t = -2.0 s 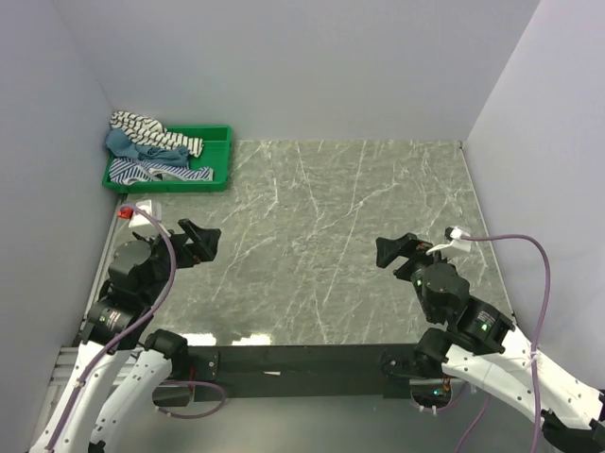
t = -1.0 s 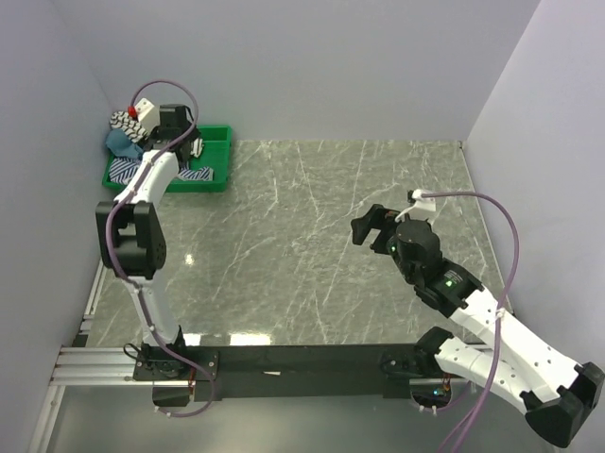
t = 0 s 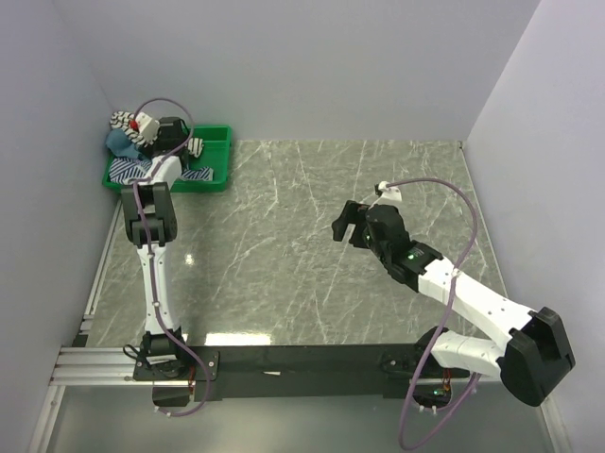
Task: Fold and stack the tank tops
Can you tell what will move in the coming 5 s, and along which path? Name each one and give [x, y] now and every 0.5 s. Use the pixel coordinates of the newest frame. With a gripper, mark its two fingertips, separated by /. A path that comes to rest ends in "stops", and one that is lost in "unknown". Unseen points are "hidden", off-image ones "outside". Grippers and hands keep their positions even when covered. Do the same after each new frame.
black-and-white striped tank top: [153, 133] [153, 133] [153, 133] [156, 135] [162, 138] [162, 138] [164, 146] stops
robot's left gripper: [160, 156]/[173, 138] [158, 150]/[165, 137] [152, 148]/[160, 133] [151, 138]/[156, 127] [156, 144]/[156, 143] [146, 129]/[151, 118] [148, 126]/[155, 111] [148, 147]/[155, 130] [139, 156]/[148, 136] [136, 157]/[142, 143] [143, 148]/[143, 148]
robot's right gripper: [334, 223]/[362, 228] [332, 226]/[359, 230] [329, 229]/[354, 234] [326, 235]/[351, 239] [326, 235]/[351, 239] [326, 231]/[351, 235] [326, 232]/[350, 236] [325, 235]/[350, 239] stops

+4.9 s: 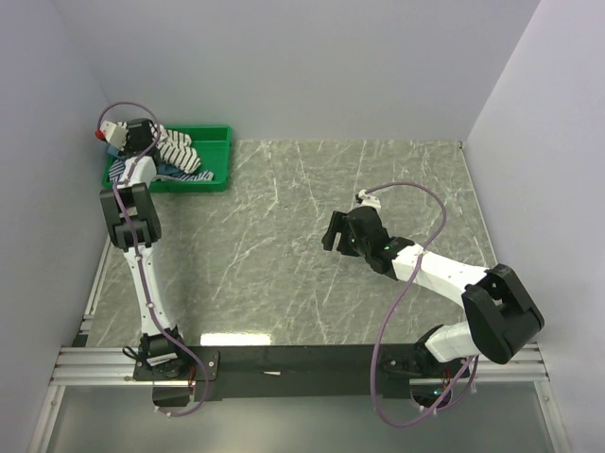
black-and-white striped tank top: [164, 146] [168, 135] [174, 103] [251, 129] [295, 212] [302, 234] [302, 234] [302, 228] [295, 226] [288, 229] [285, 230]
robot's left gripper: [142, 150]/[142, 150] [138, 113]/[138, 113] [155, 85]/[155, 85] [229, 60]/[229, 60] [247, 233]/[260, 220] [263, 276]/[276, 270] [277, 280]/[285, 277] [273, 262]/[273, 262] [244, 220]/[244, 220] [228, 201]/[228, 201] [228, 201]/[228, 201]
robot's right gripper: [324, 239]/[348, 243] [324, 239]/[348, 243] [327, 234]/[351, 239] [356, 196]/[379, 204] [353, 235]/[376, 242] [323, 257]/[346, 259] [323, 251]/[346, 254] [321, 249]/[343, 252] [311, 248]/[332, 252] [297, 266]/[314, 268] [292, 275]/[304, 275]

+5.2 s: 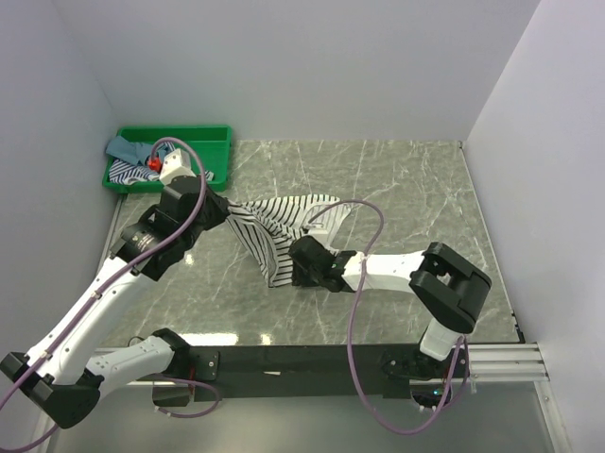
black-and-white striped tank top: [285, 230] [285, 230] [276, 220] [277, 204] [285, 194] [299, 169] [311, 185] [314, 233] stops
robot's left gripper: [226, 201]/[226, 201] [223, 206]/[223, 206] [199, 185]/[199, 185] [159, 134]/[159, 134] [210, 105]/[210, 105] [213, 35]/[213, 35] [240, 241]/[240, 241] [238, 275]/[238, 275] [227, 283]/[240, 270] [219, 200]/[230, 190] [200, 158]/[210, 147]
robot's right gripper: [293, 278]/[304, 277] [296, 278]/[296, 278] [337, 224]/[337, 224] [418, 159]/[418, 159] [376, 123]/[376, 123] [402, 36]/[402, 36] [380, 265]/[380, 265] [380, 293]/[380, 293] [383, 296]/[396, 307] [292, 266]/[305, 267] [226, 294]/[237, 292]

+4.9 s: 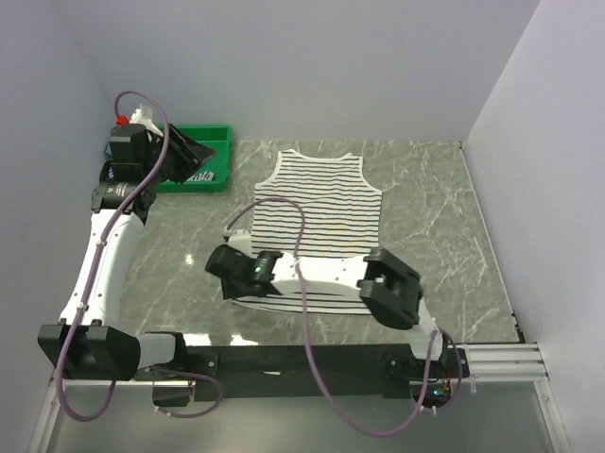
black-and-white striped tank top: [314, 236] [314, 236] [314, 236] [318, 240] [321, 244] [321, 244] [319, 243] [315, 242] [318, 241] [323, 241] [326, 241]
robot's left gripper: [204, 161]/[214, 151] [203, 159]/[212, 149] [208, 172]/[216, 163] [221, 201]/[227, 194] [241, 220]/[250, 211] [248, 211]/[253, 207] [245, 205]/[245, 205] [243, 193]/[243, 193] [264, 191]/[264, 191] [286, 192]/[286, 192] [294, 189]/[294, 189]
robot's right gripper: [227, 289]/[238, 287] [222, 295]/[233, 292] [230, 300]/[234, 299] [271, 317]/[271, 317] [280, 321]/[280, 321] [278, 318]/[278, 318] [267, 314]/[267, 314] [253, 310]/[253, 310] [288, 304]/[288, 304] [311, 309]/[311, 309] [317, 310]/[317, 310]

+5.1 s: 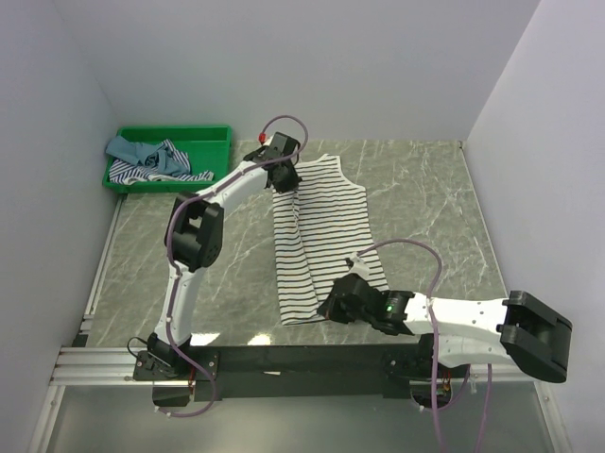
black-and-white striped tank top: [326, 241] [327, 241] [326, 241] [323, 241] [311, 243] [311, 243] [311, 243] [311, 243] [311, 245] [311, 249] [315, 251]
robot's left gripper: [296, 189]/[296, 189] [295, 193]/[307, 188] [274, 177]/[280, 173] [271, 180]/[276, 178] [244, 166]/[257, 159] [250, 119]/[261, 112] [315, 234]/[326, 230] [347, 282]/[359, 283] [352, 306]/[364, 309] [348, 324]/[359, 328] [351, 329]/[351, 329]
robot's right gripper: [318, 310]/[318, 310] [318, 311]/[325, 313] [296, 293]/[306, 294] [275, 311]/[283, 309] [239, 285]/[246, 285] [285, 213]/[296, 216] [360, 196]/[369, 201] [359, 203]/[367, 207] [365, 206]/[365, 206] [373, 217]/[373, 217] [377, 216]/[377, 216]

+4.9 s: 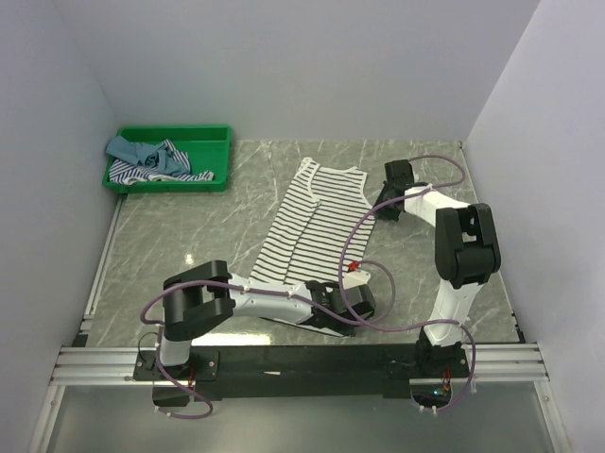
black-and-white striped tank top: [314, 251] [317, 249] [312, 245] [308, 242] stops
robot's left gripper: [349, 328]/[349, 328] [352, 319]/[352, 319] [318, 302]/[318, 302] [294, 307]/[294, 307] [286, 311]/[288, 311] [295, 301]/[302, 301] [293, 303]/[302, 303] [296, 306]/[296, 306] [296, 308]/[296, 308] [305, 295]/[305, 295] [281, 271]/[285, 270]
robot's right gripper: [377, 216]/[377, 216] [380, 212]/[380, 212] [359, 193]/[359, 193] [329, 192]/[329, 192] [325, 190]/[325, 190] [325, 191]/[325, 191] [325, 194]/[325, 194] [322, 191]/[322, 191] [318, 197]/[318, 197] [309, 194]/[319, 197] [322, 183]/[334, 187]

